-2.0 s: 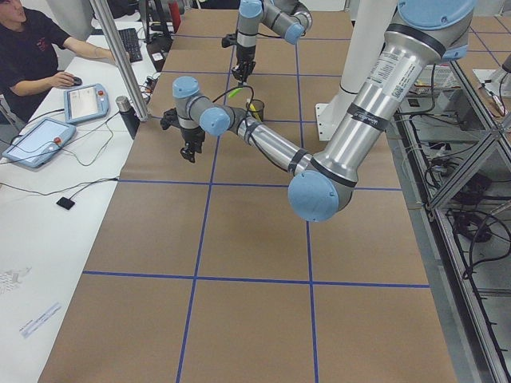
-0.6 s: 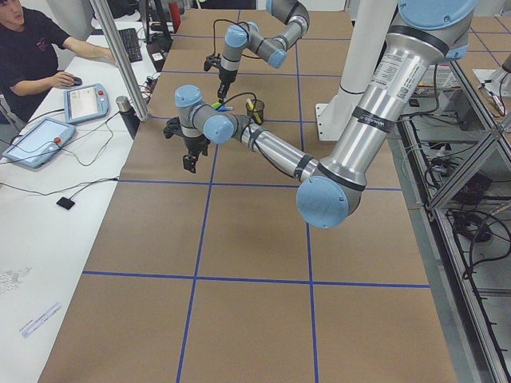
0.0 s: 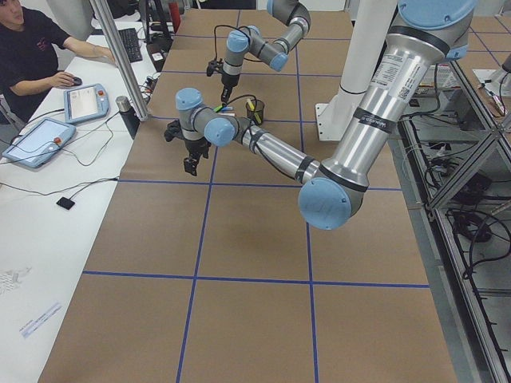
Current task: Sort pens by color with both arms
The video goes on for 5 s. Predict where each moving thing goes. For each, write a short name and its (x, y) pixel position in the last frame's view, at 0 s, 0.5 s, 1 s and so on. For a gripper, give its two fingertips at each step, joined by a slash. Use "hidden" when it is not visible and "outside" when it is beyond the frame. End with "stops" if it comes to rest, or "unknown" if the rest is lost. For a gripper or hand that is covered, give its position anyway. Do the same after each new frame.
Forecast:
green pen: (216, 110) hidden hidden hidden (227, 123) stops
robot's left gripper: (195, 174)/(206, 159) (195, 175)/(206, 159) (195, 172)/(205, 156) (195, 159)/(204, 143) (209, 138)/(215, 121) (227, 118)/(231, 102) (235, 106)/(240, 92) (242, 102)/(247, 90) (245, 102)/(249, 92) (245, 102)/(249, 93) (243, 103)/(246, 95)
robot's right gripper: (224, 106)/(225, 104) (224, 107)/(226, 103) (222, 102)/(226, 93) (222, 79)/(225, 70) (224, 62)/(225, 53) (222, 52)/(223, 43) stops

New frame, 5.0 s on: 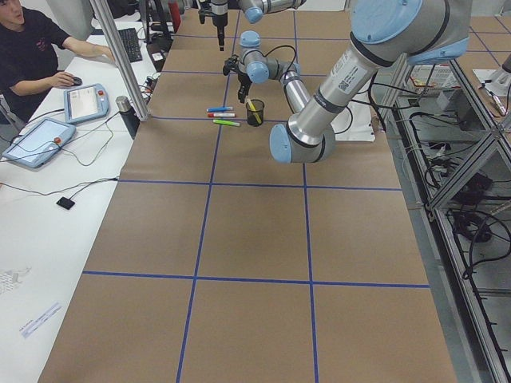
yellow pen: (255, 111) (255, 111) (255, 111) (255, 111) (255, 111) (255, 111) (255, 112) (255, 112) (255, 112) (256, 106) (253, 100)
robot's left gripper: (242, 103)/(246, 95) (241, 104)/(245, 96) (244, 104)/(248, 97) (245, 105)/(249, 98) (246, 105)/(250, 98) (245, 106)/(249, 99) (245, 106)/(249, 100) (245, 105)/(247, 102) (245, 105)/(246, 103) (248, 99)/(249, 97) (245, 89)/(246, 87)

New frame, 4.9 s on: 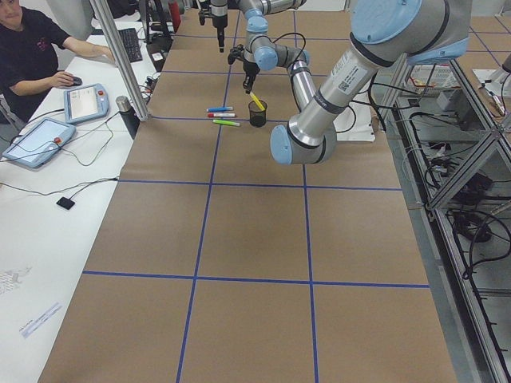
yellow pen: (256, 101) (241, 99) (226, 97) (216, 108) (218, 115) (222, 120) (227, 122) (231, 122) (230, 129) (228, 137) (228, 143)
robot's left gripper: (247, 91)/(248, 89) (235, 84)/(237, 82) (217, 88)/(218, 86) (204, 103)/(205, 101) (205, 110)/(206, 108) (212, 118)/(212, 116) (217, 119)/(217, 117) (220, 117)/(221, 115) (222, 119)/(223, 115) (215, 117)/(217, 111) (199, 136)/(205, 121)

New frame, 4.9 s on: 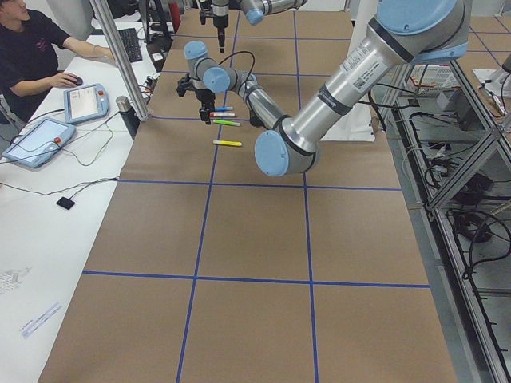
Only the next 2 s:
robot's left gripper: (203, 131)/(209, 117) (184, 162)/(195, 144) (177, 208)/(193, 187) (187, 237)/(203, 212) (206, 245)/(220, 220)
robot's right gripper: (220, 49)/(220, 41) (216, 36)/(214, 30) (220, 19)/(217, 13) (231, 10)/(228, 4) (240, 6)/(239, 0)

